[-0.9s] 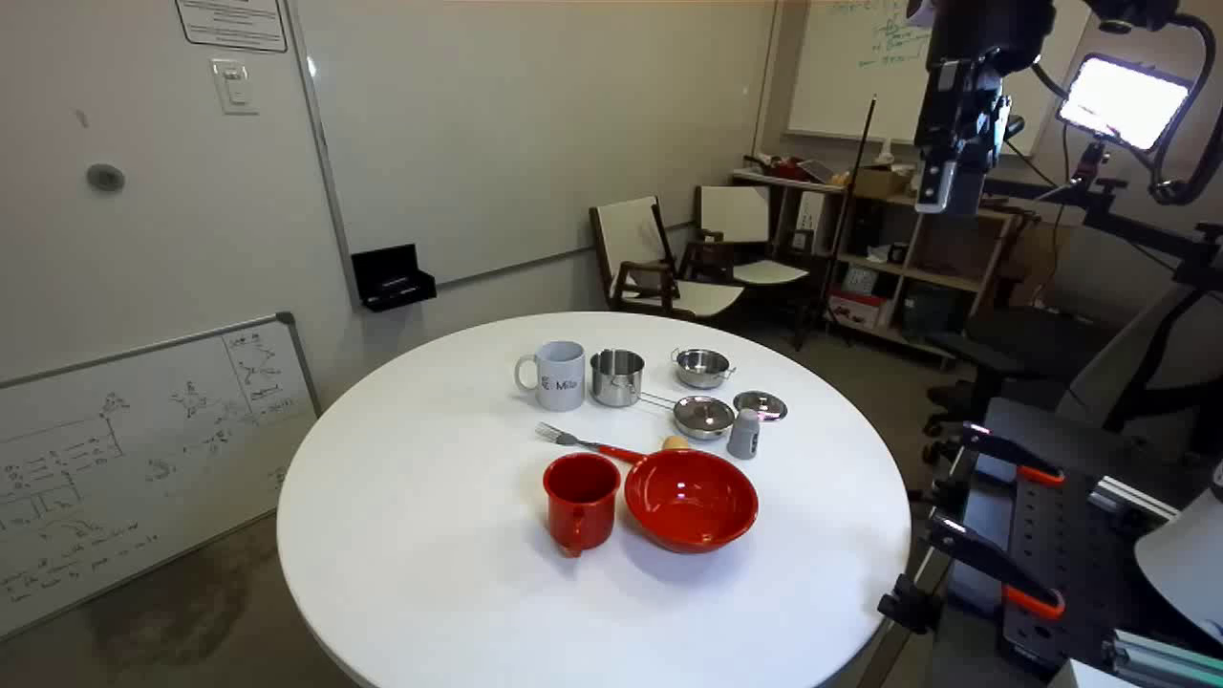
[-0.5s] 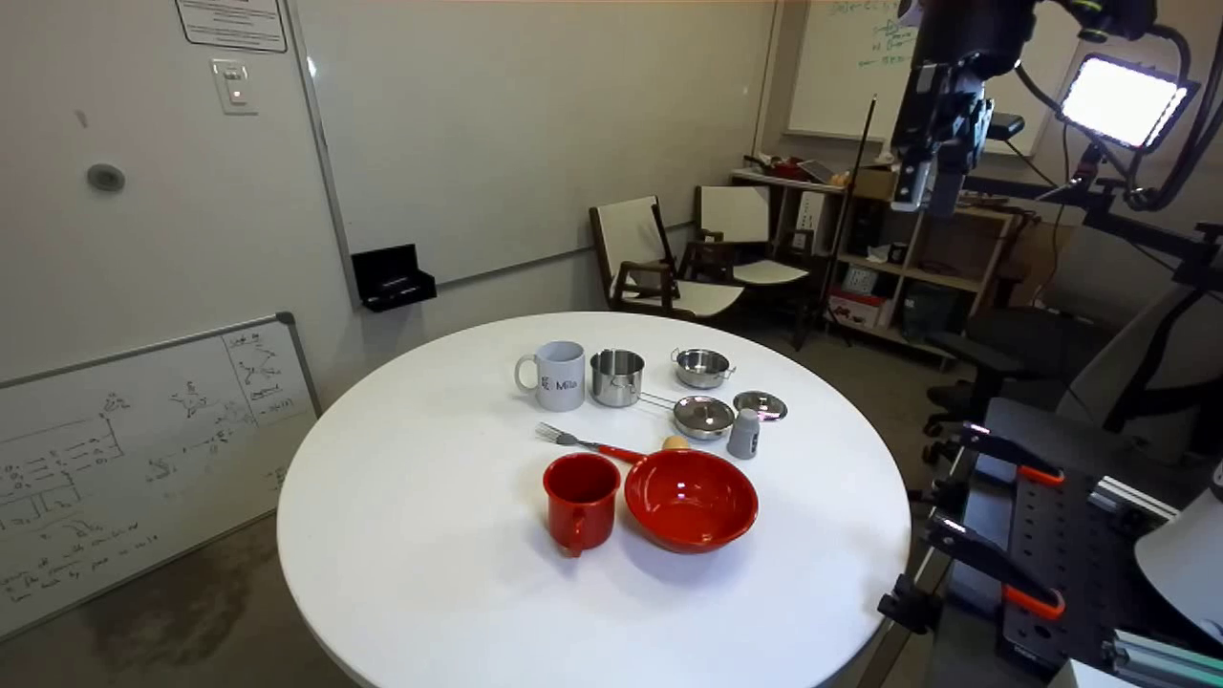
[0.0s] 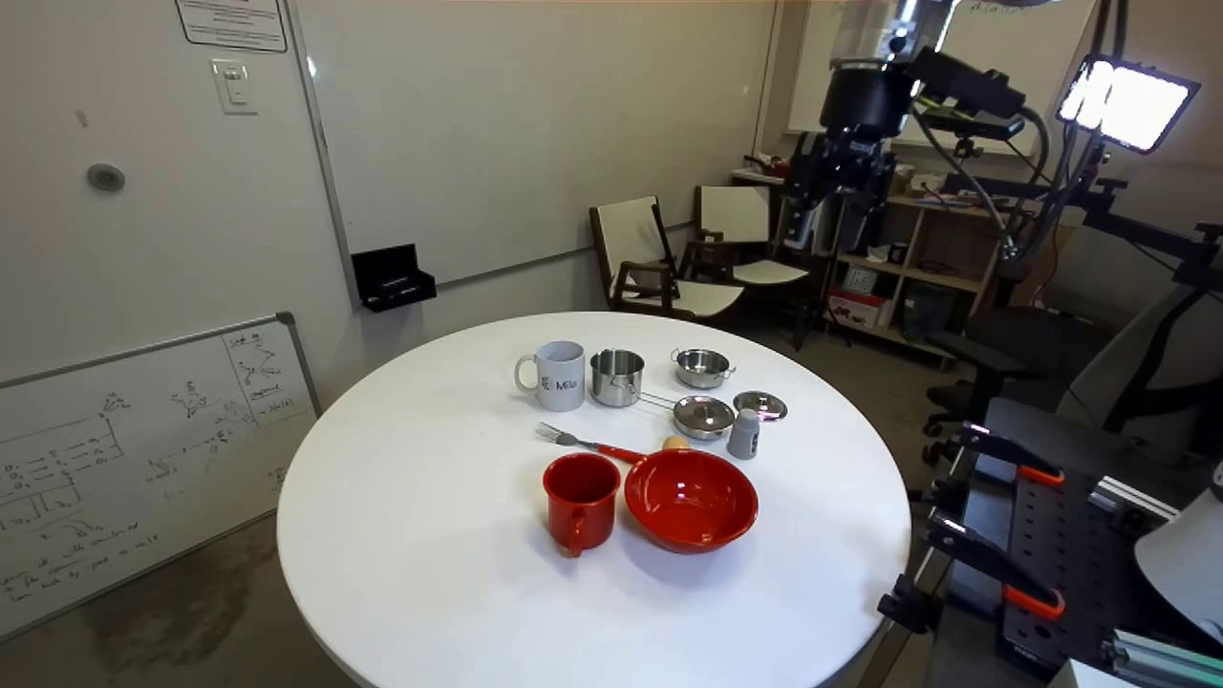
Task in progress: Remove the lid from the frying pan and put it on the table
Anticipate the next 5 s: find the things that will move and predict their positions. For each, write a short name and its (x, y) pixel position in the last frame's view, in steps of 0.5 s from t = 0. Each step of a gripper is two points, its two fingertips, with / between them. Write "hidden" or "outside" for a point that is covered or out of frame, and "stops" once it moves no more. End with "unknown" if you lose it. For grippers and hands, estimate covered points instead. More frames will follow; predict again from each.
gripper: (841, 247)/(793, 247) (771, 299)/(717, 305) (749, 352)/(699, 365) (731, 369)/(683, 383) (736, 372)/(687, 386) (748, 376)/(700, 389) (748, 385)/(700, 398) (742, 392)/(694, 404) (736, 398)/(690, 409) (721, 410)/(701, 414) (710, 411)/(709, 411)

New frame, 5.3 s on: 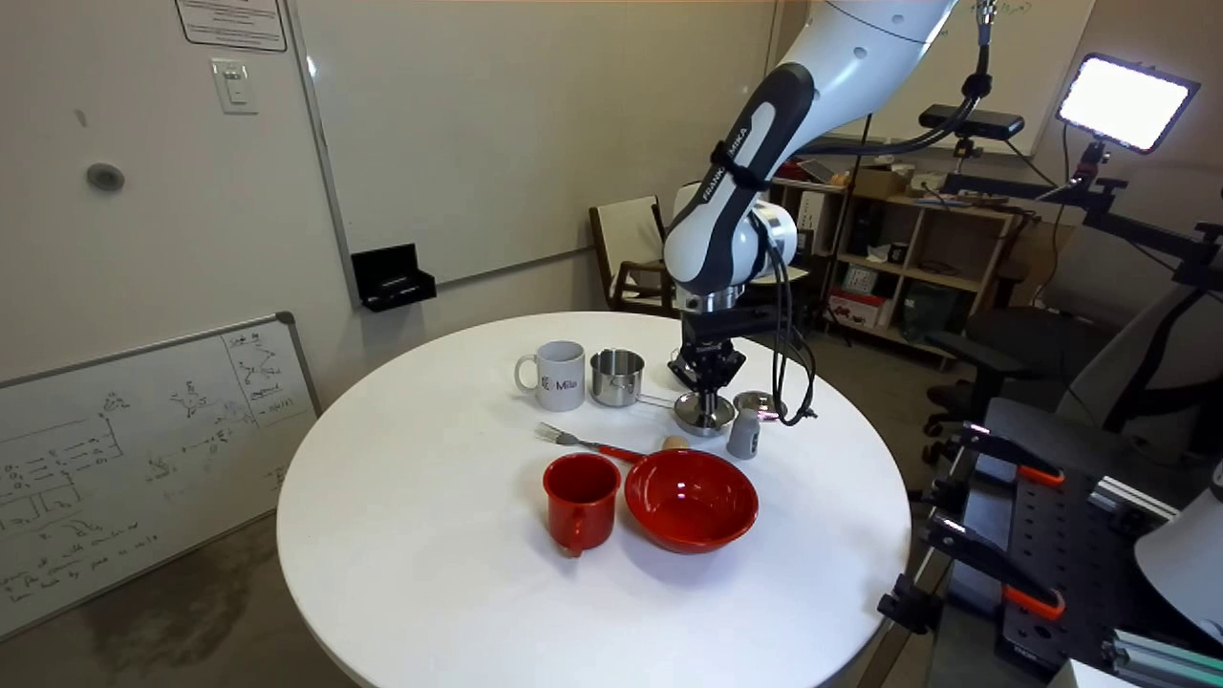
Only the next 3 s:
steel frying pan lid: (705, 411) (733, 398) (759, 389) (779, 412) (799, 434) (812, 456) (810, 472)
gripper: (709, 410)/(708, 410) (712, 388)/(712, 388) (767, 388)/(766, 388) (813, 409)/(812, 409) (821, 438)/(821, 438) (810, 457)/(808, 456) (824, 475)/(791, 464)

